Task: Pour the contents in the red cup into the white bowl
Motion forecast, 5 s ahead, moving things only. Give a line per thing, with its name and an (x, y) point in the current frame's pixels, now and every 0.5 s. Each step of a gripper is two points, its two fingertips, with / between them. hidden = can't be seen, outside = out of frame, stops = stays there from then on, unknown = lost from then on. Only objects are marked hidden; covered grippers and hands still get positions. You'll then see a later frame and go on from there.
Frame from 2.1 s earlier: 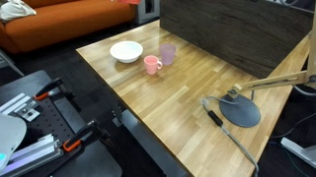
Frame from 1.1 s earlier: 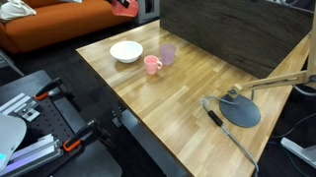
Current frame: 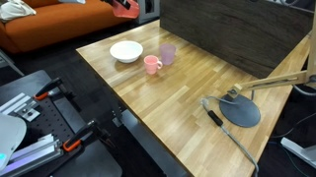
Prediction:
red plastic cup: (126, 9) (128, 9) (128, 8) (128, 9) (128, 7) (127, 3) (126, 0) (126, 2) (127, 6) stops
black two-finger gripper: (123, 4)/(129, 9) (125, 4)/(132, 8) (126, 4)/(132, 8) (126, 5)/(132, 9) (126, 3)/(132, 6) (126, 1)/(131, 3) outside (125, 0)/(127, 1) (126, 3)/(129, 5) (128, 3)/(131, 4) (129, 3)/(131, 4)

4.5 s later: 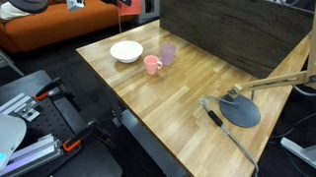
red plastic cup: (129, 5) (130, 6) (130, 6) (130, 6) (128, 8) (126, 17) (121, 21) (118, 25) (112, 27) (97, 35) (79, 44)
black two-finger gripper: (128, 3)/(131, 4) (129, 3)/(131, 4) (129, 3)/(131, 4) (129, 4)/(131, 5) (127, 5)/(131, 7) (123, 13)/(129, 16) (117, 17)/(125, 20) (113, 20)/(122, 24) (106, 24)/(117, 27) (90, 32)/(104, 35) (71, 41)/(89, 45)

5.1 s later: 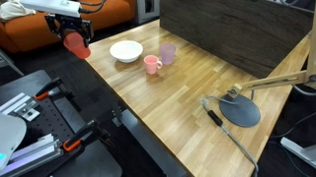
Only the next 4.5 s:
red plastic cup: (77, 45) (79, 44) (80, 42) (80, 40) (87, 49) (95, 45) (103, 41) stops
black two-finger gripper: (69, 42)/(87, 46) (70, 41)/(89, 45) (70, 39)/(90, 43) (70, 37)/(90, 41) (78, 46)/(95, 49) (86, 44)/(104, 46) (94, 41)/(113, 43) (94, 41)/(113, 43) (92, 42)/(112, 47) (93, 58)/(113, 70)

